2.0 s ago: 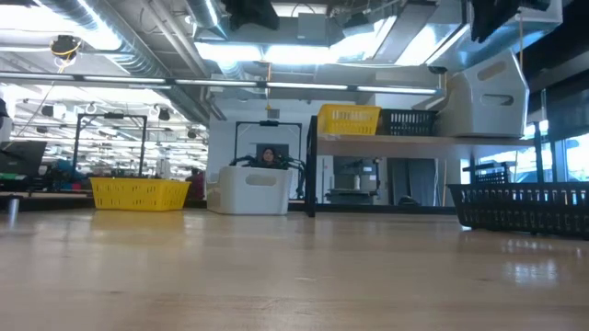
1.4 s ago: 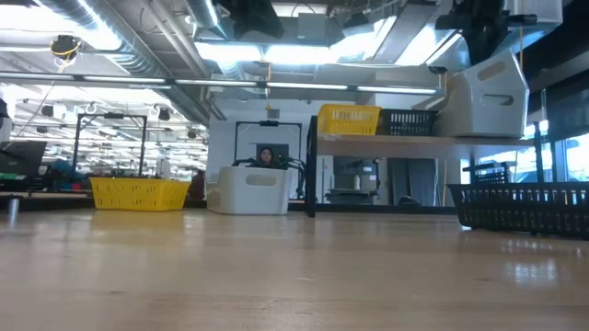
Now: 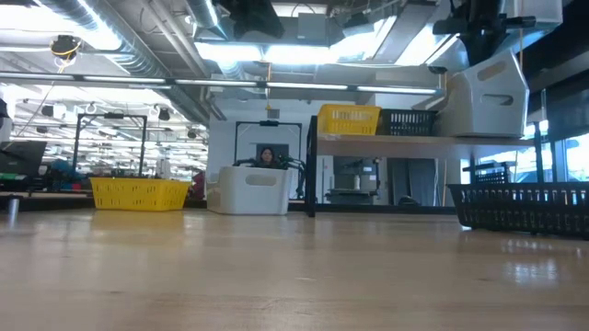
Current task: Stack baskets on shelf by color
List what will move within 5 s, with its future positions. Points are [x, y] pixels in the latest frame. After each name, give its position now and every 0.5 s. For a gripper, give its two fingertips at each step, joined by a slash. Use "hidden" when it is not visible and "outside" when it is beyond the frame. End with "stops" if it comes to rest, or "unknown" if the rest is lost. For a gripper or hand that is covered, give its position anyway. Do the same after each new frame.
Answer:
right gripper: [471, 70]/[479, 71] [471, 70]/[479, 71] [472, 68]/[479, 69] [473, 59]/[481, 59] [471, 21]/[476, 23] [479, 47]/[483, 49] [477, 51]/[481, 52] [475, 54]/[480, 56] stops

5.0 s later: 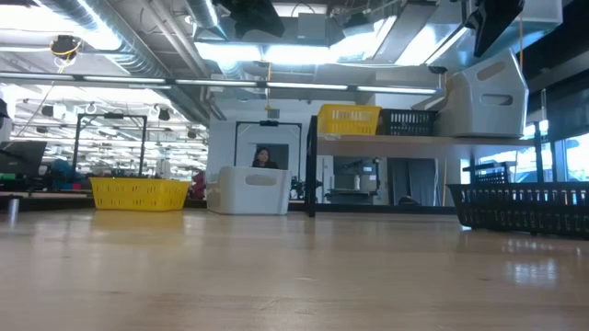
white plastic bin: [480, 91] [480, 91] [480, 91] [480, 91] [484, 90] [484, 90] [484, 90] [486, 89] [487, 89] [480, 71] [471, 49]
right gripper: [475, 55]/[480, 57] [476, 54]/[481, 56] [482, 51]/[486, 53] [488, 62]/[493, 64] [491, 61]/[499, 62] [488, 66]/[495, 68] [483, 74]/[489, 74] [483, 74]/[488, 74] [484, 75]/[489, 75] [478, 55]/[483, 55] [470, 29]/[475, 29]

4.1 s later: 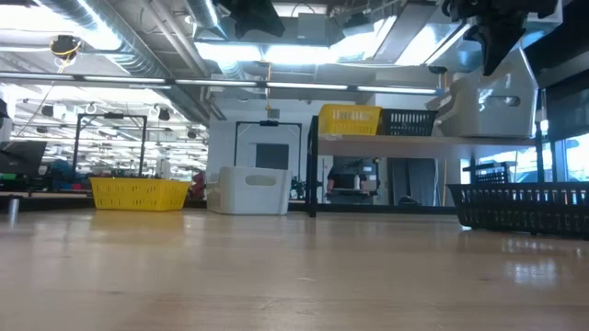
white plastic bin: [487, 89] [478, 67] [469, 45] [468, 31] [474, 42] [475, 51] [476, 54] [476, 59] [473, 70] [470, 81] [476, 75]
right gripper: [484, 75]/[489, 75] [476, 50]/[481, 50] [469, 24]/[474, 24] [468, 8]/[473, 9] [475, 19]/[479, 21] [476, 27]/[479, 30] [478, 31]/[481, 34] [479, 36]/[483, 39] [476, 48]/[480, 50] [474, 59]/[478, 62] [480, 51]/[483, 53]

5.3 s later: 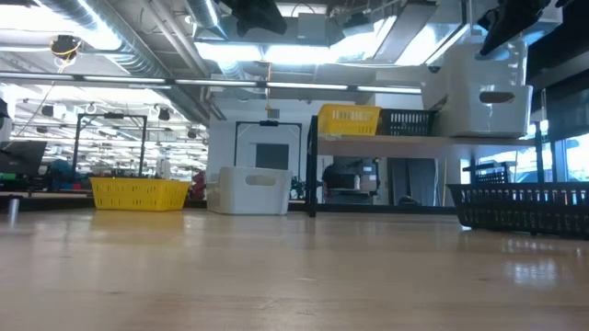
white plastic bin: [476, 76] [476, 87] [477, 96] [477, 99] [478, 103] stops
right gripper: [480, 52]/[483, 55] [478, 63]/[481, 66] [477, 65]/[481, 68] [480, 76]/[484, 79] [483, 87]/[487, 90] [486, 98]/[491, 101] outside outside outside outside outside

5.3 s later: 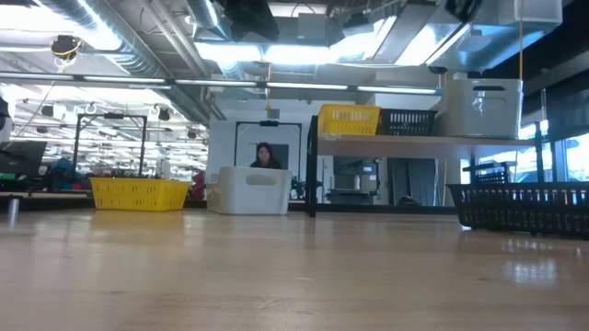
black slotted basket: [529, 209] [529, 209] [529, 209] [529, 209] [529, 209] [532, 209] [517, 182] [482, 128] [418, 53] [393, 47] [395, 69]
left gripper: [272, 40]/[277, 39] [271, 41]/[276, 39] [271, 41]/[275, 40] [271, 41]/[275, 40] [271, 41]/[276, 39] [272, 40]/[277, 38] [272, 39]/[277, 37] [272, 36]/[276, 35] [269, 27]/[273, 25] stops
right gripper: [447, 9]/[466, 22] [474, 47]/[507, 48] [486, 78]/[518, 70] [492, 114]/[505, 110] [485, 146]/[495, 146] [499, 186]/[509, 185] [492, 176]/[501, 174] [455, 119]/[464, 118] [387, 36]/[392, 36] [369, 31]/[375, 32] [370, 50]/[376, 51]

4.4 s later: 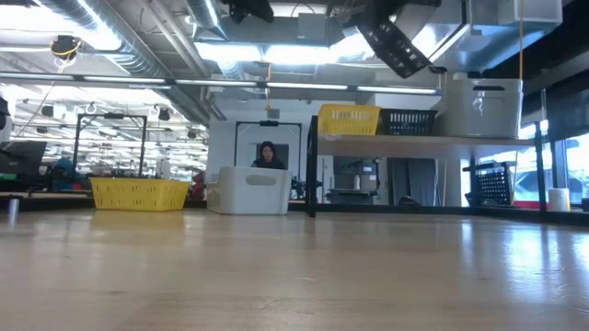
black slotted basket: [392, 42] [395, 64] [397, 86] [399, 104] [399, 104] [401, 104] [410, 107] stops
black slotted basket: [406, 122] [406, 122] [407, 122] [407, 122] [407, 122] [409, 122] [419, 123] stops
right gripper: [369, 28]/[375, 28] [370, 47]/[376, 47] [371, 66]/[377, 67] [370, 79]/[376, 81] [361, 74]/[366, 76] [365, 89]/[371, 91] [375, 87]/[380, 88] [377, 64]/[382, 66] [388, 64]/[394, 67] [381, 79]/[389, 83] [380, 88]/[388, 93]

